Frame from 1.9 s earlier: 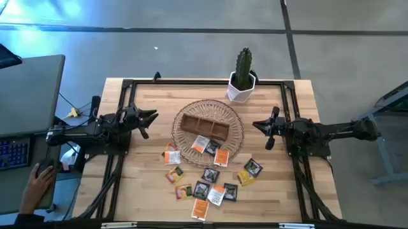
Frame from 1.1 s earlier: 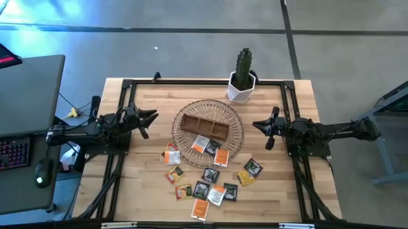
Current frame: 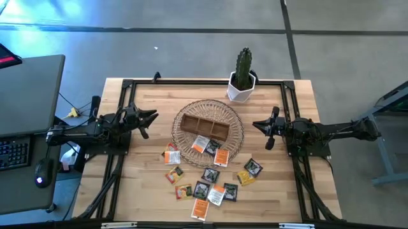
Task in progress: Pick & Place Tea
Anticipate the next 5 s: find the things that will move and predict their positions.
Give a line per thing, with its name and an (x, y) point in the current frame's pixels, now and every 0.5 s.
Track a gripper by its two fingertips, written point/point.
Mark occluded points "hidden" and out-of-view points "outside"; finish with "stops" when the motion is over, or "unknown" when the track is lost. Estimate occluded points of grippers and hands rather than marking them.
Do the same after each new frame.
robot's left gripper: (157, 111)/(158, 114) (157, 111)/(158, 114) (157, 111)/(158, 114) (157, 111)/(158, 114) (159, 115)/(160, 119) (167, 117)/(168, 123) (175, 140)/(175, 147) (180, 147)/(179, 153) (179, 151)/(178, 157) (177, 153)/(177, 155) (182, 152)/(182, 152)

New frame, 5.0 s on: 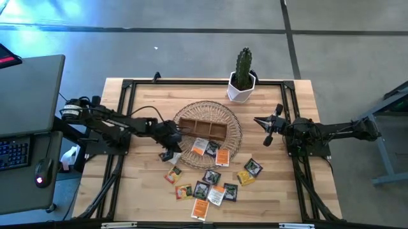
orange and white tea packet: (171, 156) (171, 156) (171, 157) (175, 153) (183, 148) hidden (170, 106) (184, 112) (193, 118) stops
robot's left gripper: (182, 152)/(182, 152) (181, 149)/(181, 151) (175, 151)/(172, 159) (177, 150)/(176, 152) (185, 144)/(185, 144) (189, 117)/(189, 117) (168, 101)/(169, 101) (185, 108)/(186, 108) (193, 114)/(193, 114) stops

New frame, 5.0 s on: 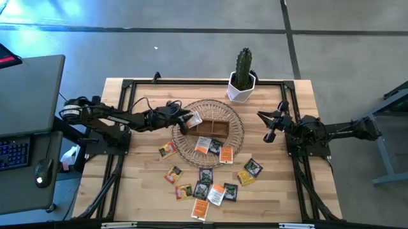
robot's left gripper: (192, 111)/(195, 115) (192, 107)/(195, 111) (178, 104)/(181, 108) (174, 103)/(177, 107) (174, 103)/(177, 106) (174, 102)/(177, 105) (174, 102)/(177, 105) (176, 100)/(179, 103) (176, 100)/(179, 103) (176, 99)/(179, 103) (175, 104)/(178, 108)
robot's right gripper: (257, 114)/(257, 112) (250, 120)/(251, 114) (211, 115)/(214, 108) (199, 114)/(202, 109) (196, 116)/(198, 112) (196, 116)/(196, 114) (194, 113)/(194, 113) (194, 117)/(194, 117) (193, 115)/(193, 115) (191, 117)/(190, 113) (200, 111)/(199, 106)

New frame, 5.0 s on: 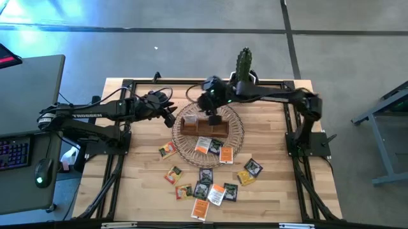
orange and white tea packet: (226, 155) (226, 155) (226, 155) (226, 155) (226, 155) (226, 155) (216, 143) (204, 132) (191, 123) stops
robot's left gripper: (175, 104)/(178, 108) (181, 126)/(183, 131) (171, 129)/(174, 133) (168, 129)/(171, 132) stops
robot's right gripper: (200, 111)/(199, 106) (214, 128)/(214, 123) (220, 144)/(220, 139) (229, 161)/(227, 155) (231, 165)/(227, 157) (230, 162)/(229, 158) (226, 156)/(226, 156) (209, 129)/(209, 129) (192, 125)/(192, 125) (192, 122)/(192, 122) (191, 120)/(192, 117)

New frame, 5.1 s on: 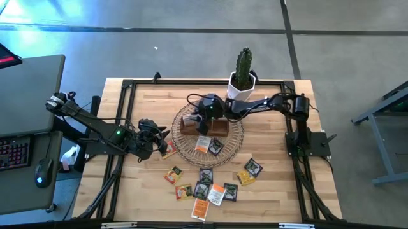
robot's left gripper: (167, 128)/(170, 131) (168, 130)/(171, 133) (176, 139)/(179, 142) (180, 144)/(183, 146) (180, 145)/(183, 147) (180, 145)/(183, 147) (180, 145)/(183, 147) (182, 143)/(185, 145) (185, 140)/(188, 142) (185, 139)/(189, 141) (188, 136)/(191, 137)
robot's right gripper: (190, 119)/(191, 115) (203, 137)/(202, 131) (208, 153)/(207, 148) (209, 150)/(207, 144) (209, 150)/(206, 145) (206, 146)/(204, 144) (205, 144)/(205, 144) (205, 149)/(205, 149) (206, 155)/(206, 155) (206, 153)/(205, 152) (206, 148)/(202, 143)

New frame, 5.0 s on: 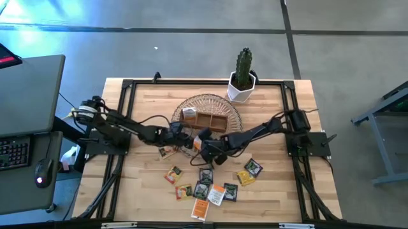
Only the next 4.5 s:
orange and white tea packet: (200, 142) (198, 142) (198, 143) (198, 143) (198, 142) (200, 140) (203, 138) (202, 136) (201, 135) (201, 120)
robot's left gripper: (188, 136)/(191, 137) (188, 140)/(191, 141) (191, 141)/(194, 142) (192, 143)/(195, 145) (193, 143)/(194, 144) (200, 146)/(200, 146) (199, 138)/(199, 138) (199, 137)/(199, 137) (198, 136)/(199, 138) (187, 126)/(192, 132)
robot's right gripper: (206, 148)/(202, 143) (201, 147)/(199, 143) (201, 147)/(200, 144) (203, 147)/(201, 144) (204, 144)/(202, 141) (208, 136)/(207, 131) (210, 136)/(209, 132) (207, 135)/(206, 132) (206, 133)/(206, 133) (203, 119)/(203, 119)

